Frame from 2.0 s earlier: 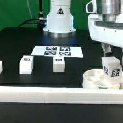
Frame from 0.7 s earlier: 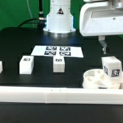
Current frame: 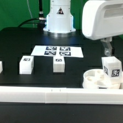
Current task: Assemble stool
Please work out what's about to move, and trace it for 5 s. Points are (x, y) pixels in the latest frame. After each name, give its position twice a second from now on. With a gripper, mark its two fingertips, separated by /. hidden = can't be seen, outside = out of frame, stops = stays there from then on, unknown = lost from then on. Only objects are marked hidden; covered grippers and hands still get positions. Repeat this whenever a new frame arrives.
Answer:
white stool leg: (112, 70) (112, 70) (112, 70) (112, 70) (112, 70) (111, 70) (110, 70) (110, 70) (113, 70) (115, 71) (116, 72)
gripper: (112, 55)/outside outside outside/(119, 52) (122, 65)/(112, 54) (119, 69)/(111, 58) (116, 67)/(112, 61) (110, 66)/(114, 61) (108, 66)/(117, 63) (107, 65)/(120, 64) (112, 64)/outside (113, 63)/outside

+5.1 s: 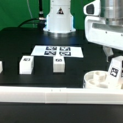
gripper: (113, 63)/outside (117, 62)/(122, 67) (118, 61)/(122, 67) (117, 56)/outside (113, 57)/outside (112, 60)/outside (113, 61)/outside (114, 63)/outside (116, 66)/(121, 58) (119, 69)/(117, 60) (117, 68)/(117, 63)

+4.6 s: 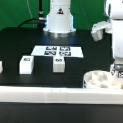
white stool leg: (118, 72) (117, 72) (115, 72) (111, 73) (105, 73) stops
round white stool seat: (102, 83) (102, 82) (101, 81) stops
gripper: (118, 69)/(117, 62) (117, 68)/(117, 63) (110, 67)/(118, 63) (105, 66)/(117, 65) (97, 65)/(112, 66) (77, 52)/(104, 51) (75, 54)/(103, 53) (55, 54)/(81, 54) (45, 56)/(67, 57) (46, 58)/(68, 59) (50, 60)/(69, 61)

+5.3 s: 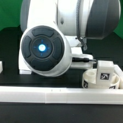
white stool leg: hidden hidden hidden (62, 50) (71, 42) (81, 48) (92, 47) (104, 47) (116, 47) (116, 48) (116, 51)
gripper: (49, 64)/(69, 65) (52, 66)/(65, 66) (56, 51)/(67, 51) (56, 51)/(67, 51) (65, 42)/(77, 42) (73, 44)/(85, 45) (81, 42)/(94, 41) (99, 37)/(112, 36) (110, 36)/outside (110, 38)/(122, 38) (112, 40)/outside

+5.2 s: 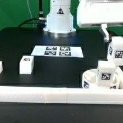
white stool leg: (116, 52) (116, 53) (113, 57) (112, 60) (112, 61) (111, 62) stops
gripper: (111, 41)/outside (111, 42)/(122, 42) (107, 46)/(119, 46) (107, 50)/(118, 50) (106, 50)/(118, 50) (99, 47)/(122, 47) (102, 38)/outside (98, 39)/(122, 39) (97, 41)/(121, 40) (98, 42)/(122, 40) (96, 40)/(120, 39)

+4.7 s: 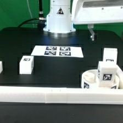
white stool leg: (107, 74) (107, 74) (107, 74) (107, 74) (107, 74) (107, 74) (103, 72) (101, 71) (100, 71) stops
white stool leg: (110, 62) (110, 62) (110, 62) (110, 62) (110, 62) (110, 62) (113, 63) (115, 63) (116, 64) stops
gripper: (97, 41)/(121, 40) (96, 41)/(121, 41) (103, 48)/outside (98, 54)/(122, 54) (103, 55)/(119, 55) (105, 55)/(118, 55) (107, 54)/(118, 56) (109, 54)/(117, 56) (111, 54)/(112, 56) (118, 48)/(120, 53) (118, 45)/outside

